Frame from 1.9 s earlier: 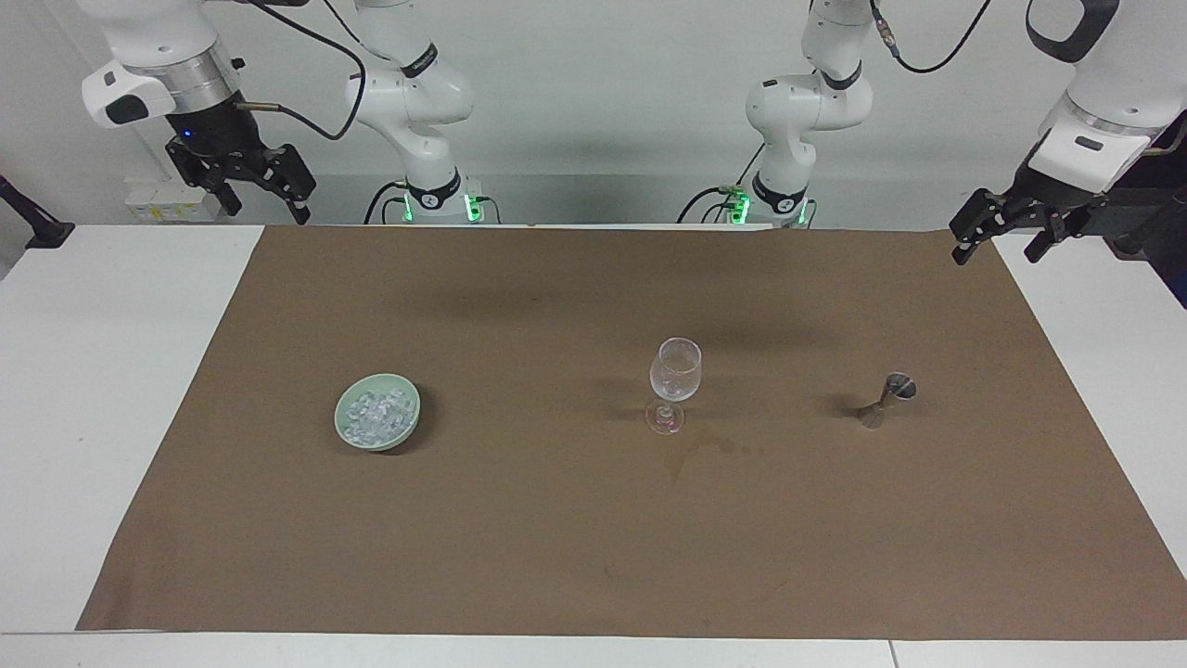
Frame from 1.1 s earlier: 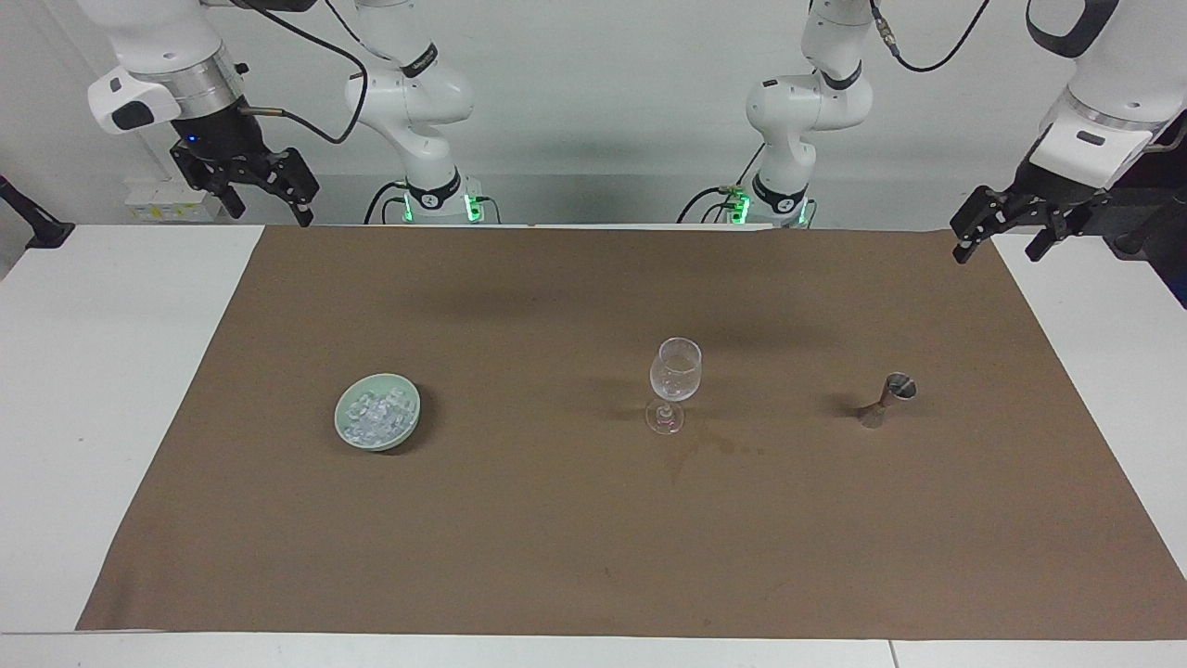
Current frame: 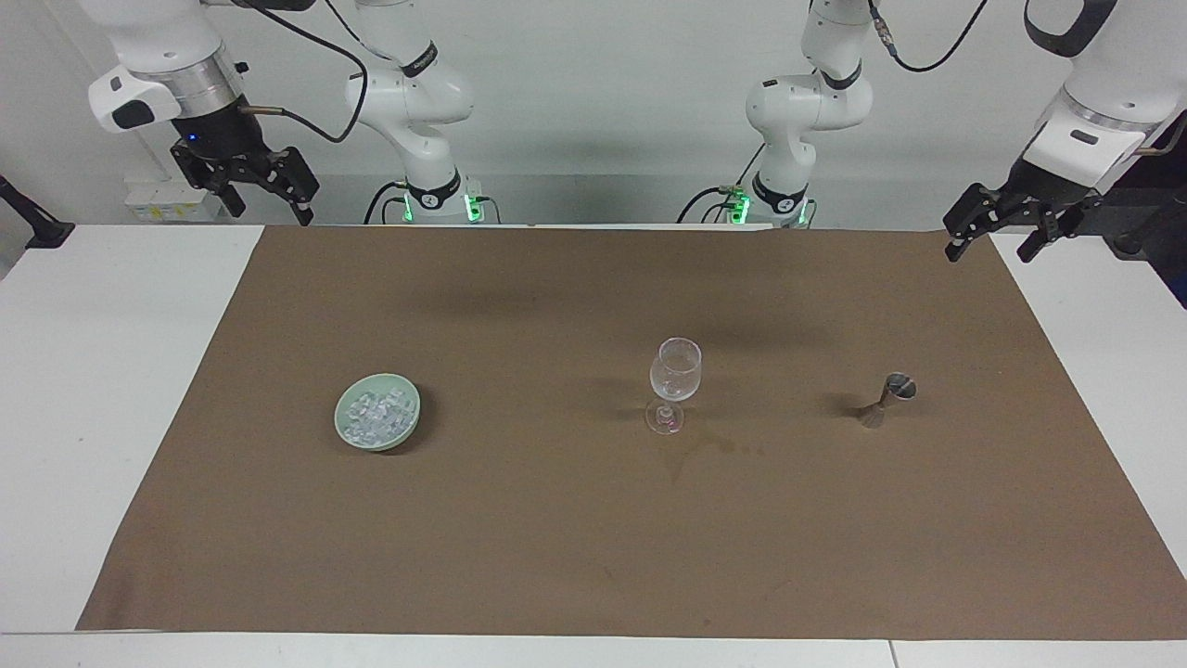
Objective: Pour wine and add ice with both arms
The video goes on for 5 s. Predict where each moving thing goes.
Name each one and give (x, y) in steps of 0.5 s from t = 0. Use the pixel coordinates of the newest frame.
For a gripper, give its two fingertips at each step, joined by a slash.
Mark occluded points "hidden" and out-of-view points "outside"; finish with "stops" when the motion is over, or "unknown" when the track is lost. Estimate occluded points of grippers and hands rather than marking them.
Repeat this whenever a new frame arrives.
robot's left gripper: (952, 257)/(1018, 260) (974, 264)/(1034, 283) (981, 287)/(1029, 324) (973, 308)/(1008, 356) (950, 324)/(975, 375) (937, 334)/(957, 386) (926, 355)/(946, 406) (906, 370)/(926, 420) (896, 381)/(918, 429) (888, 384)/(909, 431) (876, 384)/(895, 429)

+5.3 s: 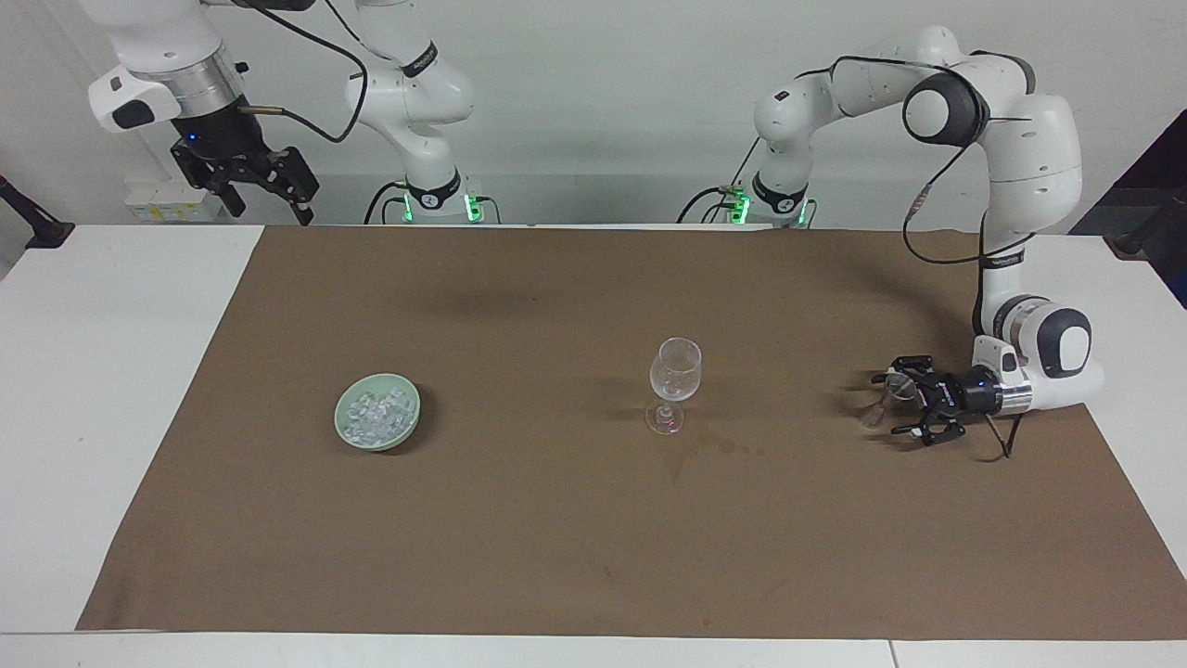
metal jigger: (887, 399) (887, 399) (887, 399) (887, 399) (886, 399) (884, 398) (883, 389) (883, 365) (826, 360) (786, 364) (762, 361)
robot's left gripper: (874, 383)/(893, 429) (871, 388)/(886, 425) (871, 388)/(885, 422) (871, 392)/(881, 418) (871, 396)/(877, 411) (871, 397)/(876, 408) (871, 392)/(876, 404) (873, 364)/(877, 376) (813, 358)/(816, 371) (770, 362)/(771, 375) (748, 360)/(748, 372)

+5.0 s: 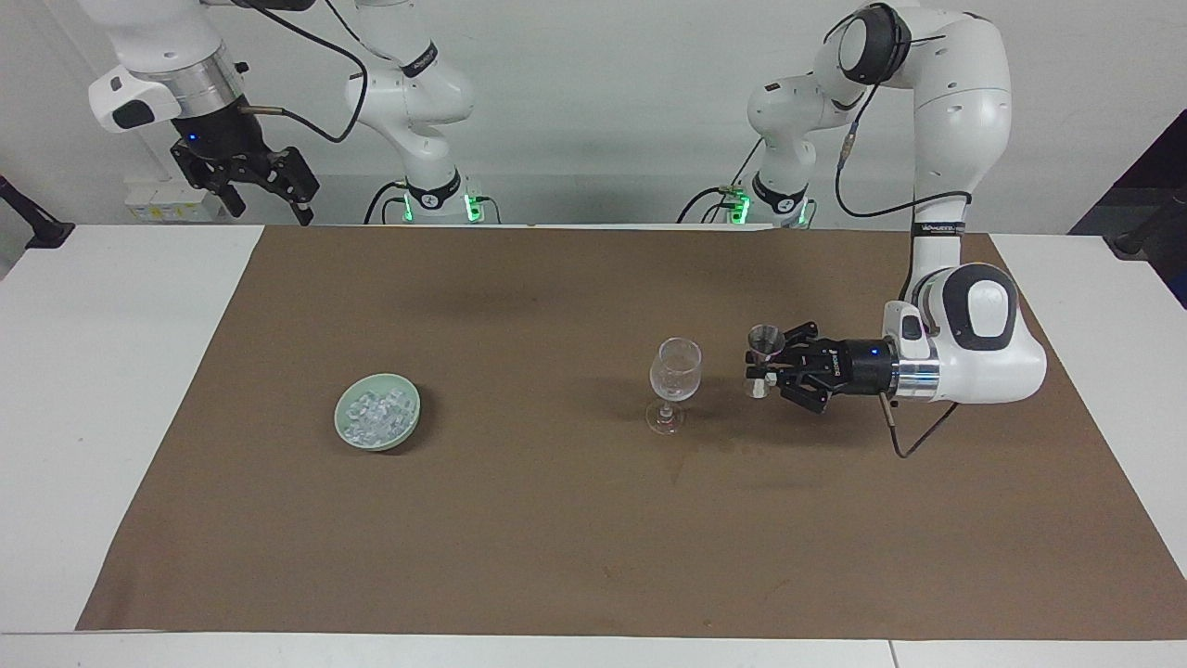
metal jigger: (762, 362) (756, 349) (742, 349) (737, 349) (738, 350) (743, 348) (733, 347) (726, 347) stops
robot's left gripper: (748, 360)/(749, 372) (743, 347)/(744, 360) (731, 350)/(732, 362) (726, 351)/(728, 363) (725, 352)/(727, 364) (733, 353)/(735, 365) (722, 349)/(724, 361) stops

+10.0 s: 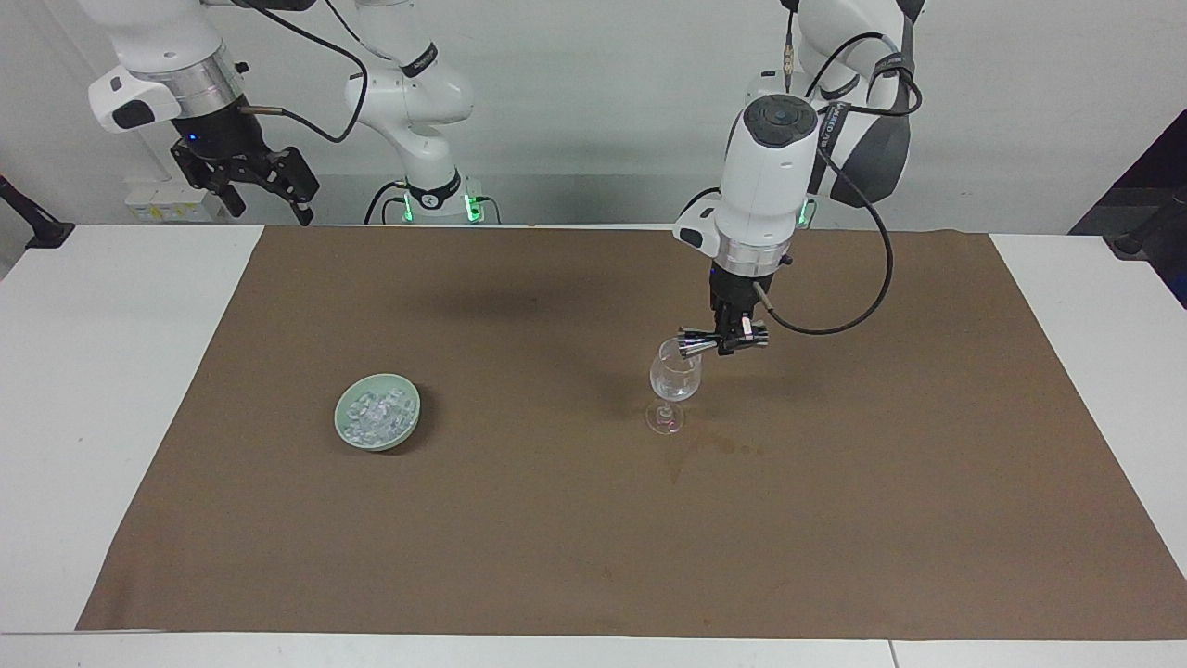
metal jigger: (723, 340) (724, 340) (769, 351) (844, 358) (883, 360) (907, 372) (919, 383) stops
robot's left gripper: (721, 342)/(725, 353) (720, 343)/(724, 353) (765, 350)/(770, 361) (846, 362)/(850, 374) (872, 360)/(876, 373) (896, 372)/(900, 384) (909, 385)/(913, 396) (909, 383)/(914, 394) (905, 385)/(910, 395) stops
robot's right gripper: (242, 212)/(306, 220) (242, 212)/(306, 220) (242, 212)/(306, 220) (242, 212)/(306, 220) (242, 212)/(306, 220) (242, 212)/(306, 220) (242, 212)/(306, 220) (241, 212)/(304, 220) (250, 256)/(315, 261) (298, 352)/(359, 352) (328, 391)/(385, 389)

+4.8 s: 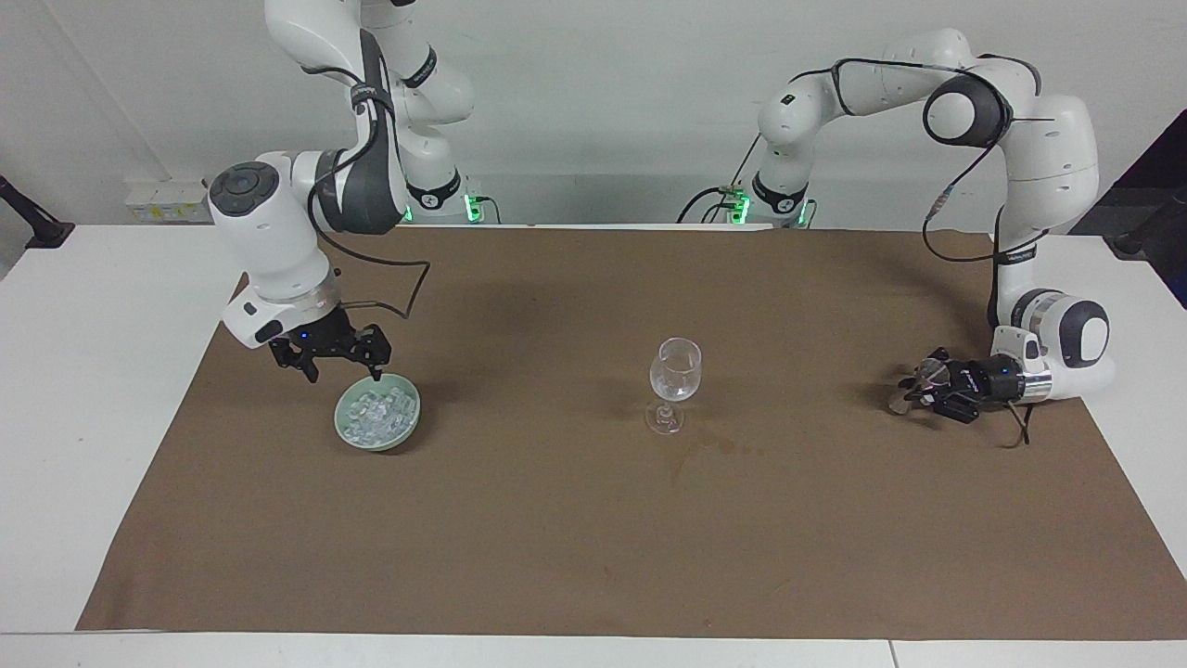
clear ice cube: (371, 406) (371, 406) (371, 406) (371, 406) (371, 406) (369, 405) (364, 390) (379, 358) (460, 324) (539, 307) (607, 306)
robot's left gripper: (902, 386)/(907, 396) (898, 386)/(904, 399) (899, 378)/(912, 407) (933, 368)/(949, 398) (992, 331)/(1009, 364) (957, 313)/(976, 351) (904, 301)/(939, 327) (920, 250)/(972, 257) (932, 235)/(989, 233) (928, 241)/(996, 238) (919, 252)/(985, 253)
robot's right gripper: (317, 377)/(376, 375) (342, 398)/(397, 395) (347, 406)/(399, 403) (360, 408)/(391, 406) (365, 408)/(387, 407) (369, 407)/(382, 406) (361, 392)/(374, 391) (373, 355)/(388, 355) (447, 323)/(462, 323) (535, 305)/(549, 304) (611, 306)/(625, 305)

